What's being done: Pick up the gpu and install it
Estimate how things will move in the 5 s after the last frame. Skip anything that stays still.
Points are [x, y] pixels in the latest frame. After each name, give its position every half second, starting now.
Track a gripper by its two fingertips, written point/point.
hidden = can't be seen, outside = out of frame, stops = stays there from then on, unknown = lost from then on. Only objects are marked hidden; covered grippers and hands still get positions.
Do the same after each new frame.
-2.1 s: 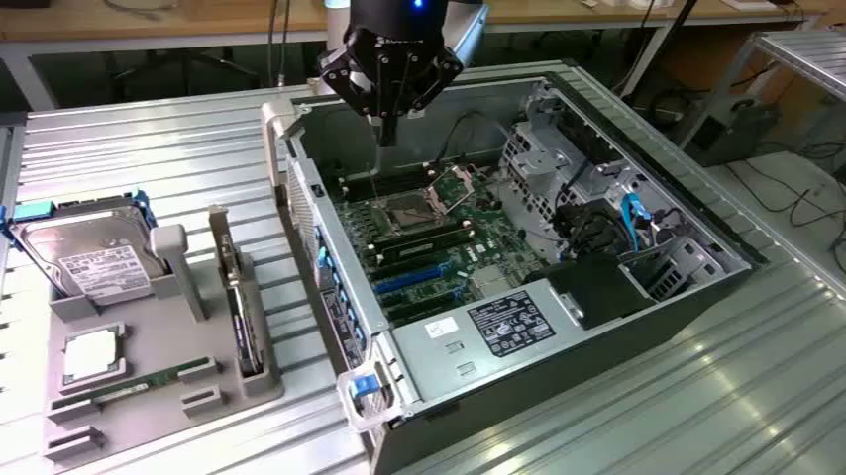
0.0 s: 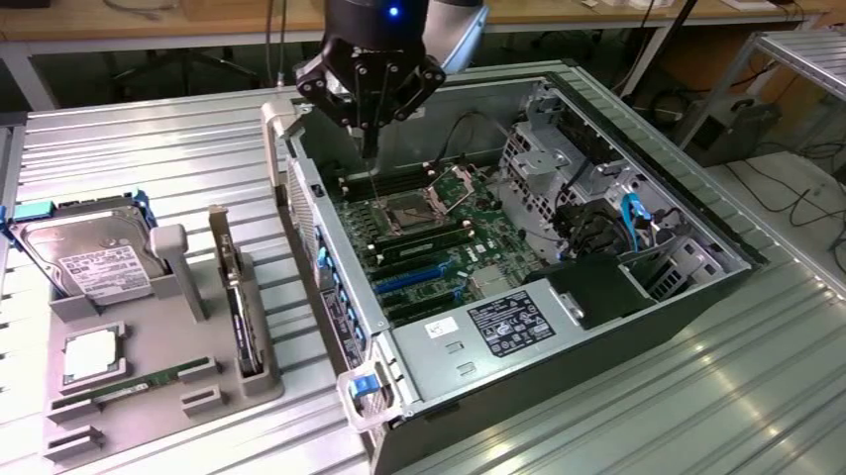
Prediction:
gripper: [368, 152]/[367, 152] [342, 165]/[341, 165] [311, 179]/[310, 179] [287, 189]/[286, 189] [254, 205]/[253, 205] [222, 225]/[221, 225] [214, 230]/[213, 230] [214, 230]/[214, 230] [214, 230]/[214, 230] [240, 232]/[192, 240] [246, 256]/[200, 265]

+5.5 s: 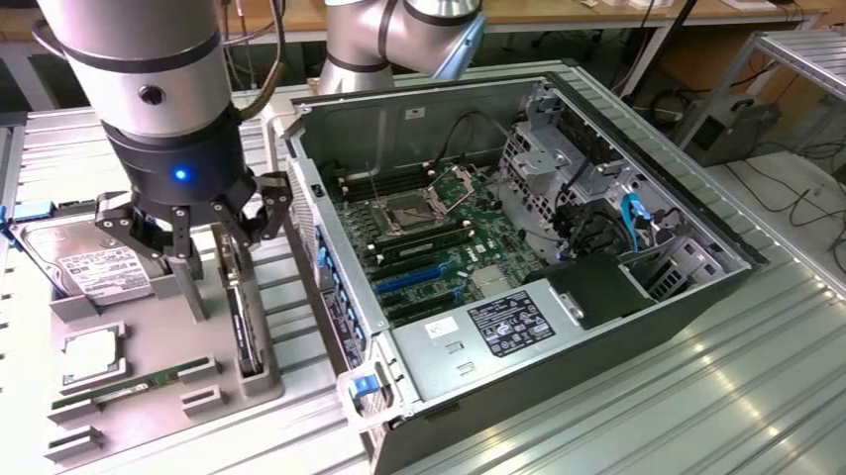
gripper: [247, 264]/[202, 273] [250, 275]/[206, 284] [252, 285]/[209, 294] [254, 292]/[212, 301] [256, 298]/[215, 307] [257, 299]/[216, 307] [257, 301]/[217, 309] stops

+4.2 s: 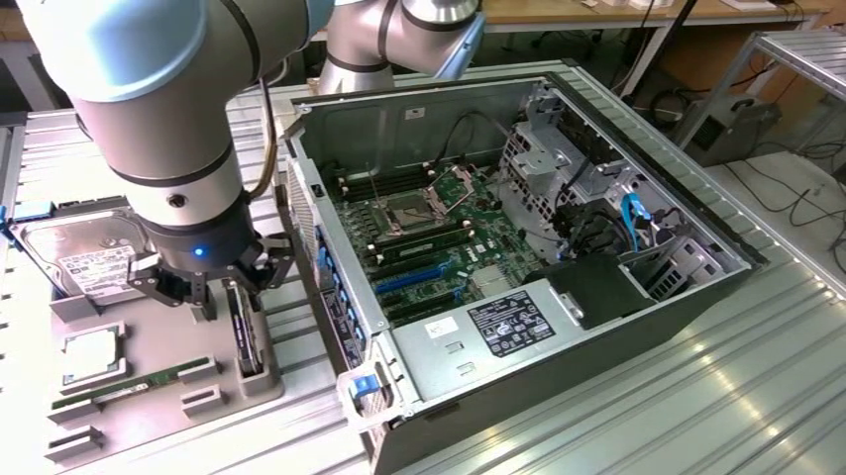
gripper: [256, 306]/[217, 314] [256, 307]/[217, 315] [256, 306]/[217, 314] [256, 305]/[217, 313] [256, 305]/[217, 313] [246, 308]/[228, 311] [246, 308]/[228, 311] [246, 307]/[229, 311] [248, 306]/[231, 311] [250, 302]/[233, 306] [250, 297]/[233, 302]

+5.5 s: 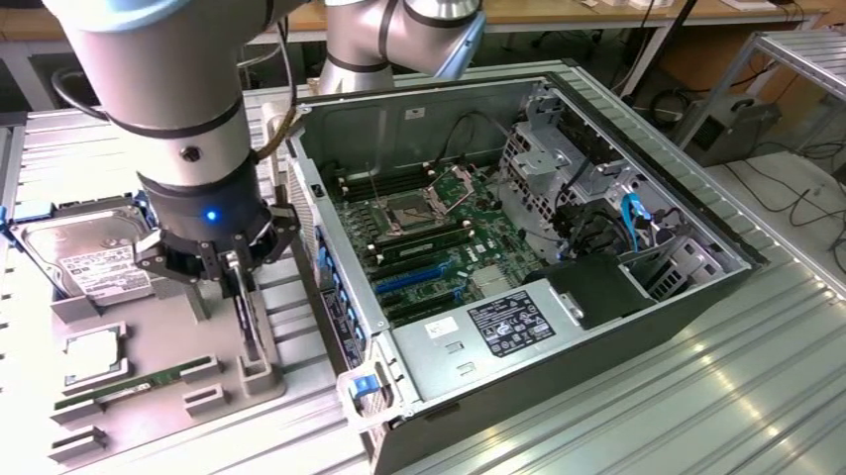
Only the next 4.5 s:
graphics card: [239, 290] [238, 277] [237, 260] [241, 247] [253, 226] [270, 206] [300, 196] [329, 185] [359, 175] [388, 164]
gripper: [249, 288]/[232, 293] [247, 272]/[229, 277] [245, 253]/[226, 257] [249, 234]/[230, 239] [259, 214]/[238, 219] [278, 193]/[257, 198] [303, 171]/[281, 175] [333, 151]/[311, 155] [367, 145]/[346, 148] [395, 141]/[375, 144]

